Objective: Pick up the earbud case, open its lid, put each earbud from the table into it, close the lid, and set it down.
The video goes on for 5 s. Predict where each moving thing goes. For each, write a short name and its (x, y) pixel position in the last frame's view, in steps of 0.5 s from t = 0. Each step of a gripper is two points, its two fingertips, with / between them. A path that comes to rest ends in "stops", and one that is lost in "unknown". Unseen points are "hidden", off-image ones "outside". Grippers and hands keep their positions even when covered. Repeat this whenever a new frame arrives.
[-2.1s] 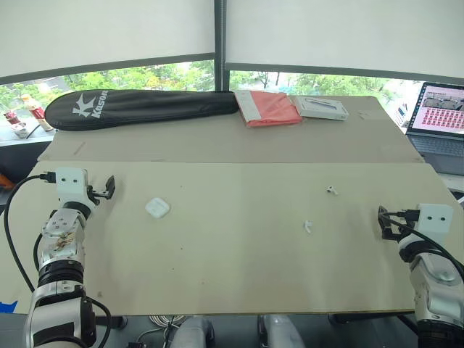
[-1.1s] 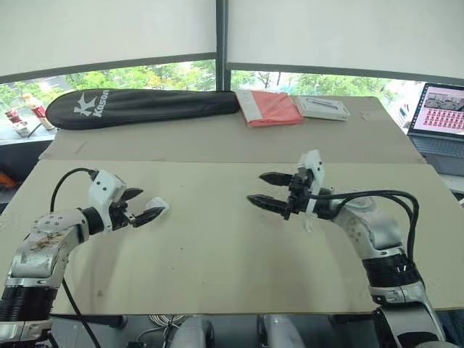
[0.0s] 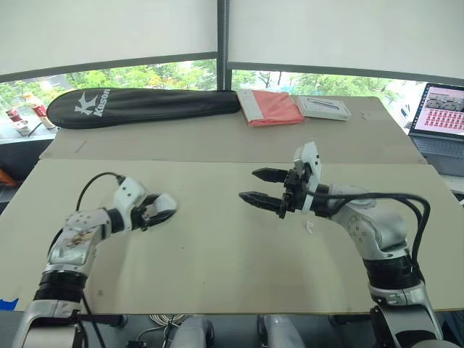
white earbud case: (165, 204) (217, 159) (226, 158) (228, 159) (244, 162) (250, 167) (241, 175) (238, 176) (236, 174) (232, 167) (227, 162)
left gripper: (176, 210)/(161, 196) (223, 174)/(221, 145) (229, 172)/(231, 142) (231, 174)/(233, 143) (228, 163)/(228, 145) (228, 163)/(227, 149) (231, 180)/(231, 157) (236, 181)/(235, 158) (237, 179)/(237, 163) (234, 173)/(230, 161) (229, 169)/(223, 158)
right gripper: (239, 194)/(252, 173) (217, 167)/(232, 155) (210, 170)/(228, 158) (212, 169)/(229, 161) (232, 171)/(245, 162) (241, 176)/(252, 164) (233, 183)/(245, 169) (232, 183)/(243, 170) (231, 183)/(242, 167) (236, 178)/(250, 155) (245, 164)/(265, 141)

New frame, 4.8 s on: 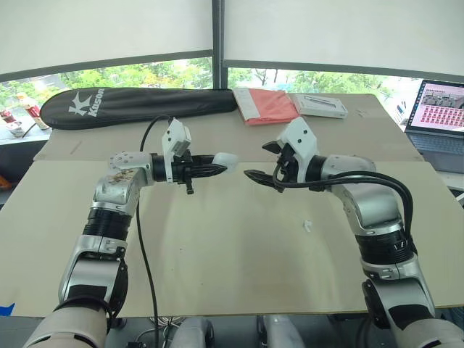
white earbud case: (225, 162) (229, 162) (228, 159) (209, 146) (206, 140) (206, 137) (204, 141) (202, 147) (200, 153) stops
white earbud: (307, 225) (308, 226) (309, 226) hidden (312, 227) (321, 231) (345, 238) (372, 247) (398, 255) (404, 257) (393, 252)
left gripper: (228, 168)/(222, 157) (232, 170)/(226, 160) (231, 169)/(225, 159) (216, 154)/(206, 148) (214, 147)/(203, 142) (214, 145)/(202, 140) (212, 149)/(201, 144) (210, 154)/(199, 150) (208, 160)/(197, 155) stops
right gripper: (244, 172)/(262, 146) (248, 152)/(269, 134) (259, 150)/(284, 139) (291, 210)/(318, 202) (297, 228)/(319, 222) (315, 231)/(325, 226) (340, 241)/(346, 233) (368, 253)/(371, 241) (396, 265)/(396, 249) (402, 268)/(401, 250) (391, 260)/(389, 247)

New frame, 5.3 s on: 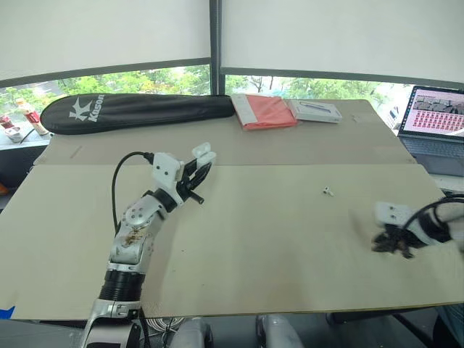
white earbud case: (204, 155) (224, 150) (222, 146) (203, 153) (199, 155) (198, 157) (198, 159) (198, 159) stops
white earbud: (376, 245) (261, 143) (282, 159) (373, 235) (406, 254) (413, 258) (411, 257) (400, 253) (387, 249) stops
white earbud: (328, 191) (338, 192) hidden (335, 191) (334, 192) (336, 193) (334, 192) (330, 191) (332, 192) (334, 192) (336, 193)
left gripper: (212, 162)/(201, 158) (232, 157)/(221, 152) (229, 153)/(218, 148) (210, 161)/(199, 156) (207, 162)/(196, 157) (205, 164)/(195, 160) (205, 166)/(195, 162) (206, 166)/(195, 162) stops
right gripper: (372, 249)/(373, 241) (258, 145)/(263, 141) (279, 160)/(284, 157) (370, 239)/(373, 232) (404, 260)/(402, 246) (412, 266)/(408, 248) (411, 265)/(407, 251) (399, 258)/(397, 249) (386, 254)/(385, 245) (387, 254)/(384, 244) (391, 257)/(385, 243)

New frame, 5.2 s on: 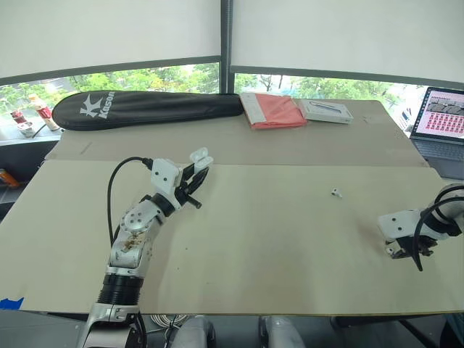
white earbud case: (202, 159) (201, 160) (201, 161) (201, 161) (217, 159) (225, 154) (234, 148) (241, 143) (239, 145) (226, 154) (225, 155)
white earbud: (390, 251) (389, 249) (387, 248) (385, 246) (276, 141) (263, 141) (250, 140) (240, 139) hidden (225, 156) (224, 157)
left gripper: (209, 167)/(199, 162) (209, 168)/(198, 163) (209, 169)/(198, 164) (209, 169)/(198, 164) (223, 167)/(213, 162) (232, 161)/(222, 157) (241, 155)/(230, 151) (248, 151)/(237, 147) (246, 153)/(235, 149) (233, 162)/(223, 157) (233, 163)/(222, 158)
right gripper: (392, 257)/(386, 243) (389, 255)/(384, 242) (386, 253)/(383, 241) (384, 251)/(383, 242) (273, 139)/(278, 136) (260, 138)/(265, 136) (248, 137)/(252, 135) (237, 136)/(241, 135) (247, 141)/(252, 140) (315, 153)/(322, 151) (322, 194)/(336, 185)

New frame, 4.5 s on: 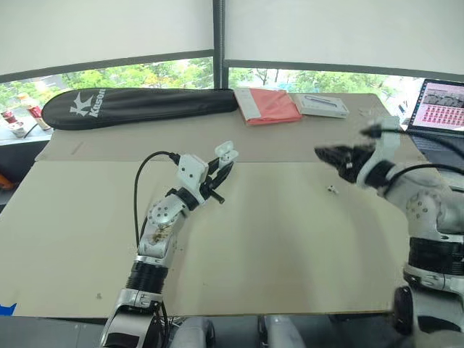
white earbud case: (226, 154) (225, 155) (226, 154) (228, 154) (222, 156) (219, 159) (220, 162) stops
white earbud: (225, 156) (224, 157) (224, 157) (226, 156) (221, 158) (218, 161) (218, 165) stops
white earbud: (332, 190) (332, 190) (332, 190) (328, 190) (375, 230) (409, 257) (416, 259) (423, 261) (426, 262) (424, 260) (377, 221)
left gripper: (233, 162)/(223, 157) (233, 163)/(222, 158) (233, 162)/(222, 157) (235, 162)/(224, 157) (229, 164)/(219, 159) (226, 167)/(216, 162) (227, 170)/(217, 165) stops
right gripper: (315, 149)/(321, 148) (322, 195)/(335, 185) (327, 192)/(340, 184) (322, 190)/(328, 186) (370, 233)/(373, 226) (405, 262)/(405, 253) (413, 266)/(412, 254) (420, 269)/(418, 255) (425, 271)/(420, 256) (423, 267)/(420, 255) (374, 225)/(377, 216)

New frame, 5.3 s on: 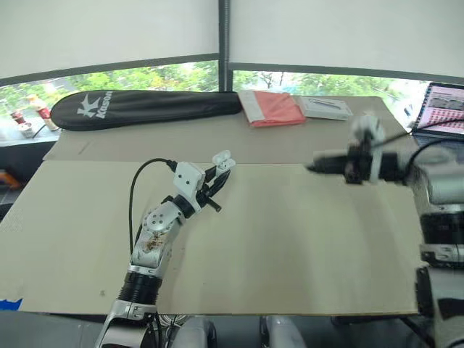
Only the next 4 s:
white earbud case: (223, 162) (241, 149) (246, 152) (249, 152) (251, 156) (259, 176) (262, 191) (259, 197) (255, 215)
white earbud: (222, 165) (239, 152) (243, 154) (246, 154) (248, 158) (255, 177) (258, 190) hidden hidden
white earbud: (310, 165) (262, 139) (256, 138) (256, 148) (256, 156) (264, 176) (268, 190) hidden hidden
left gripper: (231, 170)/(220, 165) (248, 158)/(237, 153) (253, 161)/(241, 155) (255, 162)/(244, 156) (257, 166)/(246, 159) (262, 185)/(252, 176) (265, 199)/(256, 189) (264, 201)/(255, 192) (265, 215)/(257, 211)
right gripper: (305, 167)/(314, 160) (255, 141)/(263, 136) (251, 138)/(258, 133) (252, 148)/(260, 142) (261, 156)/(271, 149) (288, 165)/(297, 162) (255, 172)/(262, 168) (263, 195)/(271, 187) (285, 227)/(303, 201)

